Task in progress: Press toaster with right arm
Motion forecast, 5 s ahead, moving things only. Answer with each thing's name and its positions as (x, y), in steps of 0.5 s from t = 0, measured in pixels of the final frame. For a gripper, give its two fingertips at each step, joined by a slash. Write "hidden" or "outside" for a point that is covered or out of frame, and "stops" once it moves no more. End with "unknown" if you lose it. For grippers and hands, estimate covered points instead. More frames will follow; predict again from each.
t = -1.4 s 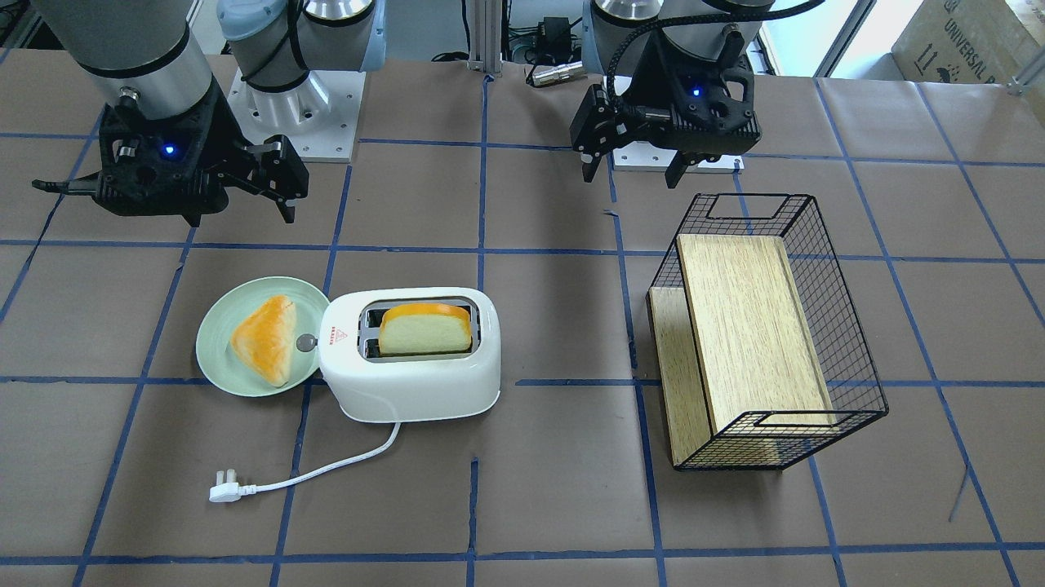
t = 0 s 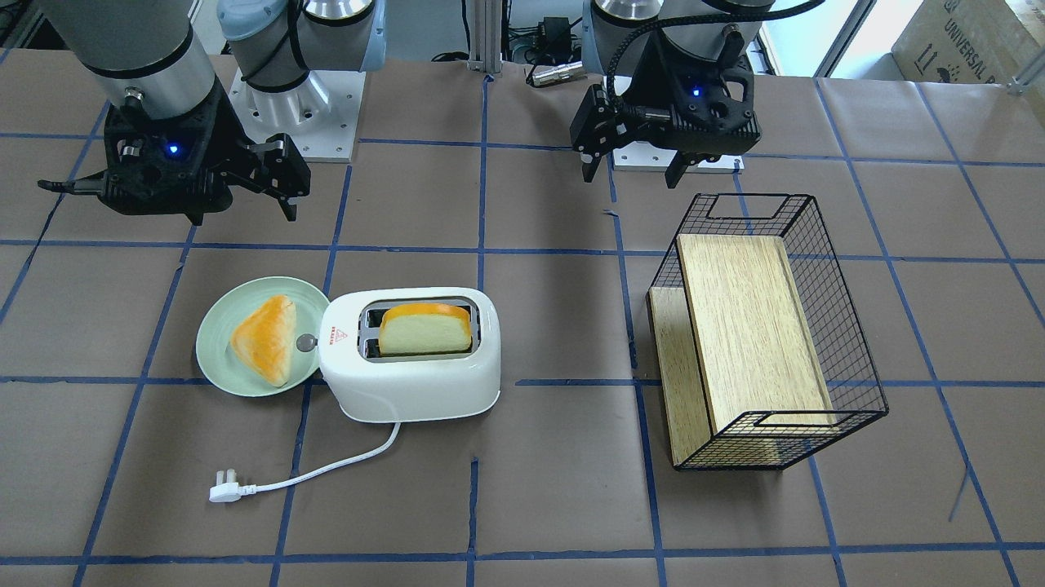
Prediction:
toaster lever knob: (305, 342) (305, 342) (305, 342) (305, 342) (305, 342) (305, 342) (306, 347) (307, 352) (308, 357) stops
bread slice with orange crust: (424, 331) (424, 331) (424, 331) (424, 331) (424, 331) (424, 331) (425, 336) (426, 342) (426, 347) stops
left gripper: (292, 220)/(198, 223) (287, 244)/(205, 251) (283, 268)/(213, 278) (278, 292)/(220, 305) (286, 306)/(236, 317) (294, 320)/(253, 328) (298, 333)/(259, 341) (302, 346)/(265, 354) (305, 355)/(269, 363) (308, 360)/(272, 368) (309, 363)/(271, 371)

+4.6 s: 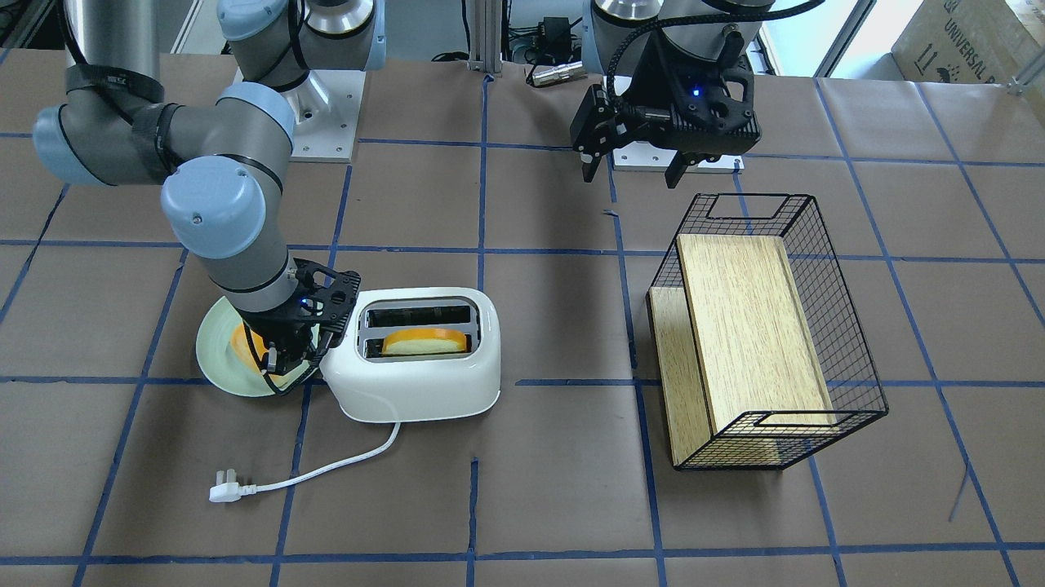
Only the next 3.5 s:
left gripper: (309, 360)/(273, 369) (309, 363)/(271, 371) (294, 331)/(240, 335) (278, 294)/(205, 294) (272, 263)/(188, 261) (283, 241)/(198, 241) (291, 228)/(200, 229) (294, 227)/(198, 228)

